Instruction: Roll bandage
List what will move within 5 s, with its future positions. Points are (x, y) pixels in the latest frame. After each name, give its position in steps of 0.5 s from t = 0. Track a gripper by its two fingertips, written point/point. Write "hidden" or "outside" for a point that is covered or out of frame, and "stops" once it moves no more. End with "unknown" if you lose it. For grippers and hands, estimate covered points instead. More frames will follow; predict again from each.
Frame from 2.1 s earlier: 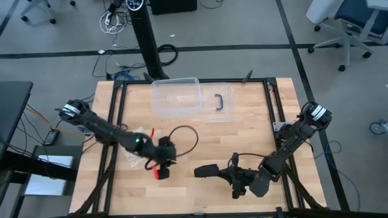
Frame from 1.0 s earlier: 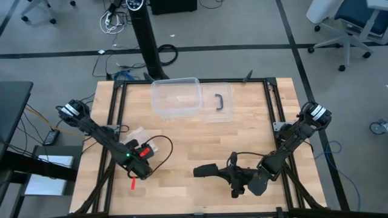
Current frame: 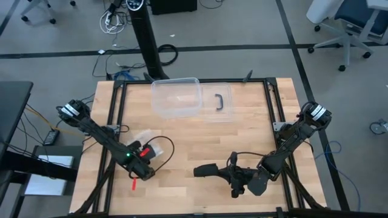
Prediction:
clear plastic bag: (144, 148) (156, 151) (157, 151) (160, 152) (164, 153) (169, 153) (181, 147) (186, 145) stops
black bandage: (206, 170) (206, 170) (206, 170) (207, 169) (207, 167) (206, 166) (203, 165) (205, 159) (210, 164) (215, 168) (217, 170)
robot's left gripper: (149, 160)/(149, 160) (160, 164)/(161, 165) (160, 164)/(162, 168) (161, 165)/(162, 168) (161, 168)/(161, 169) (170, 169)/(170, 169) (187, 158)/(187, 158) (188, 155)/(188, 155) stops
robot's right gripper: (215, 172)/(215, 172) (215, 172)/(215, 172) (215, 172)/(215, 172) (215, 173)/(215, 172) (214, 173)/(214, 173) (215, 169)/(215, 169) (209, 166)/(209, 166) (212, 164)/(212, 163) (218, 175)/(217, 172) (224, 173)/(224, 165) (233, 171)/(233, 163)

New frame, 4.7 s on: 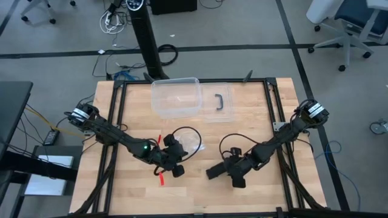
clear plastic bag: (187, 145) (187, 145) (187, 145) (187, 145) (188, 145) (188, 145) (189, 145) (190, 146) (192, 143) (194, 139) (195, 137)
robot's left gripper: (188, 153)/(188, 153) (188, 154)/(188, 154) (189, 154)/(189, 154) (189, 154)/(189, 154) (190, 154)/(190, 154) (190, 154)/(190, 154) (190, 155)/(190, 155) (190, 155)/(190, 155) (192, 154)/(192, 154) (194, 150)/(194, 150) (196, 148)/(196, 148)
robot's right gripper: (228, 175)/(228, 167) (225, 169)/(225, 161) (205, 157)/(204, 156) (204, 157)/(204, 155) (202, 158)/(202, 156) (201, 158)/(201, 156) (201, 158)/(201, 156) (197, 157)/(197, 155) (202, 160)/(201, 157) (202, 154)/(202, 151) (203, 148)/(203, 145)

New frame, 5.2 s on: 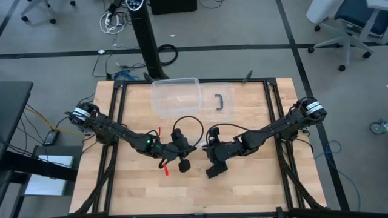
clear plastic bag: (195, 137) (194, 143) (193, 145) (193, 145) (193, 145) (194, 145) (194, 144) (195, 144) (197, 144) (200, 146) (204, 148)
robot's left gripper: (197, 148)/(197, 148) (195, 149)/(195, 149) (190, 163)/(191, 166) (192, 162)/(192, 168) (193, 161)/(193, 167) (193, 160)/(194, 167) (192, 158)/(193, 165) (193, 156)/(194, 163) (193, 160)/(193, 160) (197, 162)/(197, 162) (203, 159)/(203, 159)
robot's right gripper: (203, 149)/(203, 147) (204, 150)/(203, 147) (209, 154)/(209, 151) (210, 155)/(209, 152) (210, 155)/(209, 152) (210, 156)/(209, 153) (209, 156)/(209, 153) (209, 156)/(209, 153) (209, 156)/(209, 153) (212, 163)/(211, 159) (212, 165)/(212, 162)

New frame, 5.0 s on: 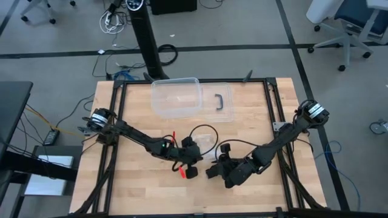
robot's left gripper: (203, 159)/(203, 159) (208, 155)/(208, 155) (210, 154)/(210, 154) (210, 153)/(210, 154) (210, 150)/(210, 155) (210, 152)/(210, 157) (210, 150)/(210, 154) (210, 151)/(211, 156) (209, 151)/(210, 155) (209, 155)/(209, 156) (210, 158)/(211, 161)
robot's right gripper: (212, 165)/(212, 162) (213, 158)/(212, 154) (213, 153)/(213, 151) (214, 153)/(214, 153) stops

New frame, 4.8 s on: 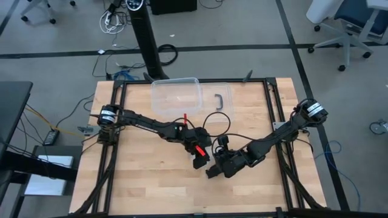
clear plastic bag: (207, 148) (209, 152) (211, 148) (213, 156) (214, 157) (211, 149) (213, 141) (215, 137) stops
robot's left gripper: (209, 157)/(210, 160) (209, 158)/(210, 162) (210, 154)/(210, 159) (212, 151)/(213, 156) (212, 155)/(212, 157) (207, 147)/(207, 147) (207, 142)/(207, 142) (208, 142)/(208, 142) (208, 142)/(208, 142) stops
robot's right gripper: (214, 154)/(214, 154) (214, 154)/(214, 154) (216, 154)/(216, 154) (216, 155)/(216, 155) (215, 156)/(215, 156) (216, 159)/(216, 159) (215, 161)/(215, 158) (211, 158)/(211, 155) (211, 145)/(211, 145) (214, 140)/(214, 140) (212, 138)/(212, 138)

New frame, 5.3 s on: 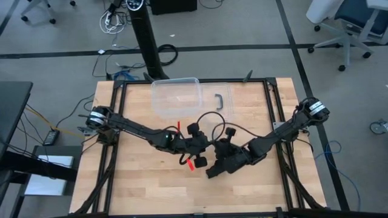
clear plastic bag: (214, 136) (214, 134) (213, 131) (213, 132) (210, 135) (209, 140) (209, 146) (210, 150) stops
robot's left gripper: (211, 143)/(211, 143) (212, 143)/(212, 143) (211, 142)/(211, 142) (211, 144)/(211, 144) (211, 146)/(211, 146) (211, 146)/(211, 146) (211, 149)/(211, 149) (209, 151)/(209, 151) (204, 149)/(204, 149) stops
robot's right gripper: (211, 141)/(211, 140) (214, 138)/(214, 138) (210, 135)/(210, 135) (220, 135)/(220, 135) (211, 145)/(211, 143) (210, 138)/(210, 137) (207, 143)/(207, 143) (212, 144)/(212, 144) (220, 141)/(220, 141) (216, 144)/(217, 143) (214, 149)/(214, 146)

